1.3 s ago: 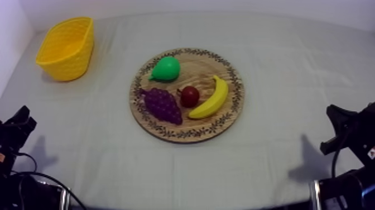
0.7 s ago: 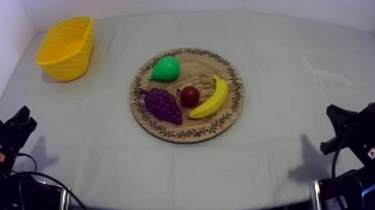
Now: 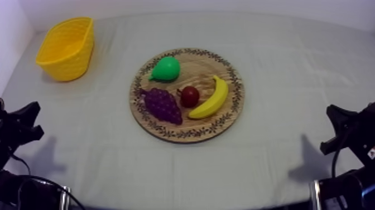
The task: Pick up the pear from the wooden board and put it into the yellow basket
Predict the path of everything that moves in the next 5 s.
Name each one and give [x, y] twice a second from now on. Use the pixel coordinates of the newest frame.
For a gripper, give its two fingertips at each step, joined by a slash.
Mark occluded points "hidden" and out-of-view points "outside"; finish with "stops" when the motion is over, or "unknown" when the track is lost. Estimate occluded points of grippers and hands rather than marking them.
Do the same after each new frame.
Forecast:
robot's left gripper: [38, 106]/[38, 106] [34, 79]/[34, 79] [47, 45]/[47, 45] [88, 22]/[88, 22] [131, 30]/[131, 30] [147, 37]/[147, 37] [148, 31]/[153, 38] [135, 37]/[150, 64] [143, 49]/[156, 79] [159, 56]/[171, 84] [165, 62]/[175, 82]

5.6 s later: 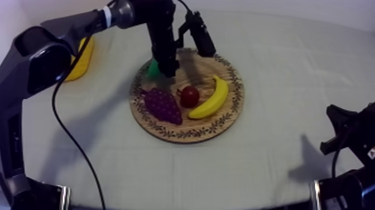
green plastic pear: [162, 65] [157, 47] [150, 22] [117, 19] [64, 13] [51, 15] [55, 34] [59, 43] [67, 48] [74, 43] [76, 44]
robot's left gripper: [164, 62]/[173, 80] [162, 42]/[172, 63] [153, 18]/[165, 43] [120, 18]/[132, 37] [67, 10]/[81, 22] [48, 12]/[63, 20] [53, 33]/[67, 39] [57, 43]/[73, 47] [53, 44]/[75, 51] [52, 41]/[74, 47] [50, 23]/[69, 24]

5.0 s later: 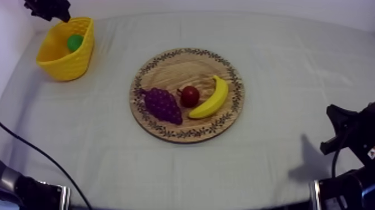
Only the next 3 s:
green plastic pear: [76, 44] [69, 48] stops
robot's left gripper: [50, 23]/[69, 24] [46, 10]/[56, 10] [31, 32]/[36, 32] [21, 71]/[21, 71] [32, 109]/[32, 109] [35, 115]/[35, 115] [34, 111]/[35, 111]

